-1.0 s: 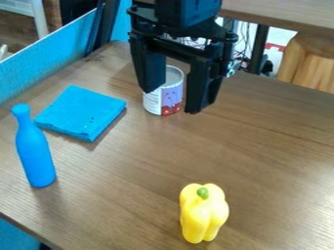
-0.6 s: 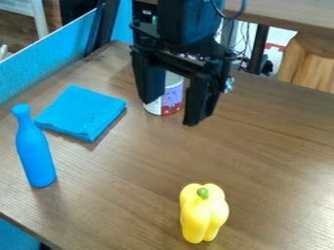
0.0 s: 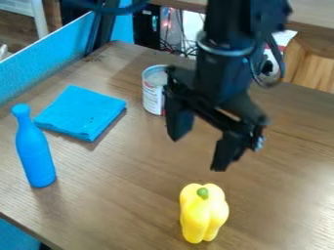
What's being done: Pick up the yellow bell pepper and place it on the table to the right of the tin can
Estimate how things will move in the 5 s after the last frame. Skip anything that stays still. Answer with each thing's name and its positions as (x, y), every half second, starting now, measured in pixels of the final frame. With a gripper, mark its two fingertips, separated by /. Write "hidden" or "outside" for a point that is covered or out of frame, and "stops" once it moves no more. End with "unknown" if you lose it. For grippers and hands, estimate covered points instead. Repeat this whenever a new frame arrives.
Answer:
yellow bell pepper: (204, 213) (204, 213) (204, 213) (204, 216) (217, 207) (234, 188) (251, 146) (251, 113) (235, 100) (224, 97) (217, 97)
black robot gripper: (175, 140)/(217, 170) (188, 157)/(225, 192) (197, 176)/(232, 214) (200, 191)/(218, 215) (215, 181)/(226, 197) (232, 159)/(240, 171) (250, 119)/(257, 128) (249, 89)/(256, 96) (233, 78)/(239, 84) (220, 72)/(231, 80) (209, 66)/(228, 78)

